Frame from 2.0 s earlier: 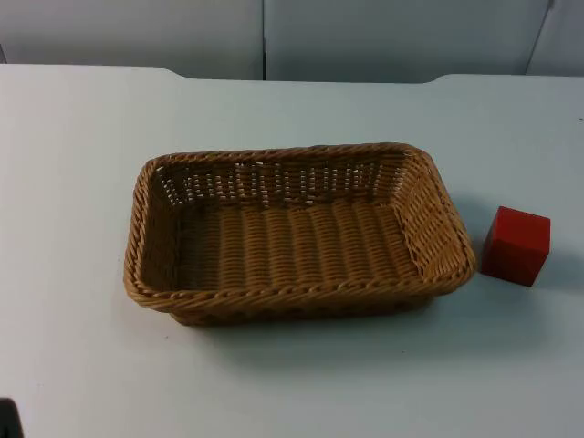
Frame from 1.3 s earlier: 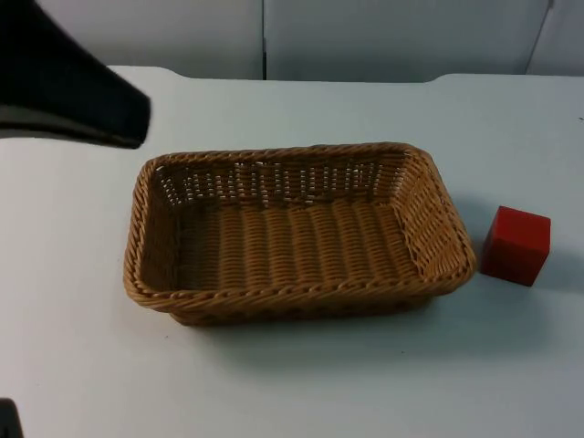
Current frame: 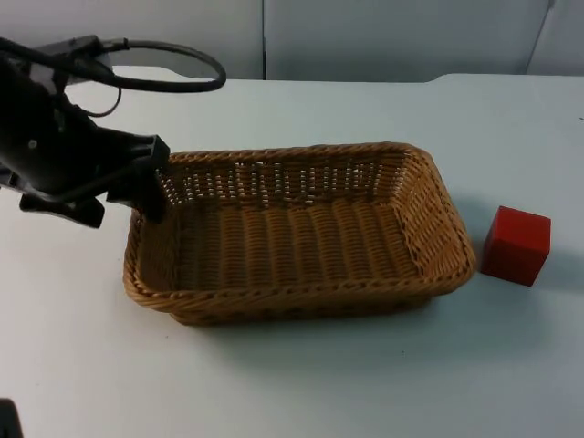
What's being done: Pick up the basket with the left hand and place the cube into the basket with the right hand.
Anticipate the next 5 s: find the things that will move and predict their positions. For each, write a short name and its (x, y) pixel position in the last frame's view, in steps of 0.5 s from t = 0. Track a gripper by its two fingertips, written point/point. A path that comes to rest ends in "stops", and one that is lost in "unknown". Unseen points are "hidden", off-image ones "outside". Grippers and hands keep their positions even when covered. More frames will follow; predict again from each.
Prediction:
brown wicker basket: (297, 232) (291, 221) (284, 211) (278, 200) (275, 187) (275, 130) stops
robot's left gripper: (106, 216)/(156, 209) (132, 233)/(150, 229) (151, 214)/(163, 211) (136, 141)/(148, 138) (128, 132)/(140, 127) (115, 98)/(126, 90) stops

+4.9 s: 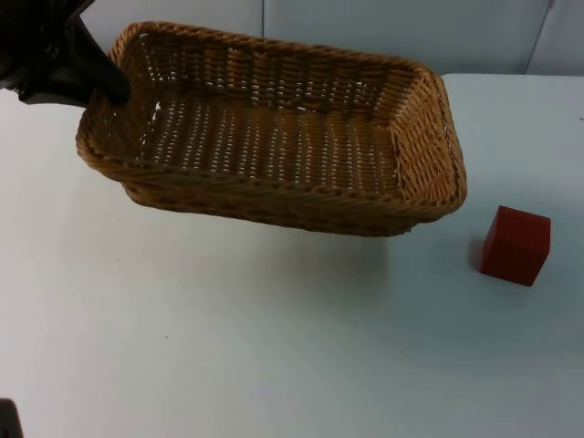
brown wicker basket: (273, 130) (273, 130) (272, 130) (272, 130) (272, 130) (271, 130) (271, 130) (270, 130) (266, 127) (257, 120) (257, 120)
red cube: (516, 245) (516, 245) (516, 245) (516, 245) (515, 245) (514, 245) (513, 245) (506, 242) (526, 158) hidden (362, 3)
robot's left gripper: (115, 98)/(125, 90) (115, 98)/(125, 90) (115, 98)/(125, 90) (115, 98)/(125, 90) (115, 98)/(125, 90) (114, 98)/(125, 90) (114, 97)/(124, 89) (114, 97)/(124, 89) (113, 96)/(123, 88) (105, 90)/(115, 83) (105, 90)/(115, 83)
robot's right gripper: outside outside outside (580, 175)/outside (517, 215)/outside (469, 221)/(540, 233) (478, 227)/(530, 239) (486, 225)/(527, 237) (503, 170)/(544, 178) outside outside

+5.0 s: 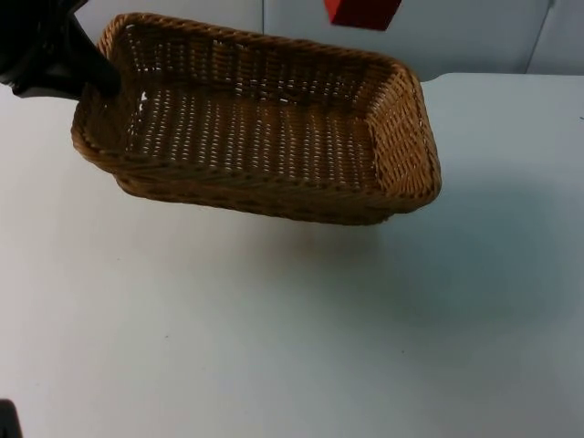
brown wicker basket: (257, 120) (256, 120) (249, 128) (239, 125) (246, 148) (272, 193) (282, 201) (292, 209) (296, 212) stops
red cube: (362, 3) (312, 107) (326, 153) (333, 172) (350, 196) (377, 233) (385, 233) (394, 233) stops
robot's left gripper: (105, 90)/(115, 83) (105, 90)/(115, 83) (102, 89)/(112, 82) (102, 89)/(112, 82) (99, 91)/(110, 83) (149, 167)/(158, 159) (127, 204)/(167, 169) (87, 103)/(107, 96) outside outside outside
robot's right gripper: outside (295, 75)/(343, 82) outside outside outside outside outside outside outside outside outside

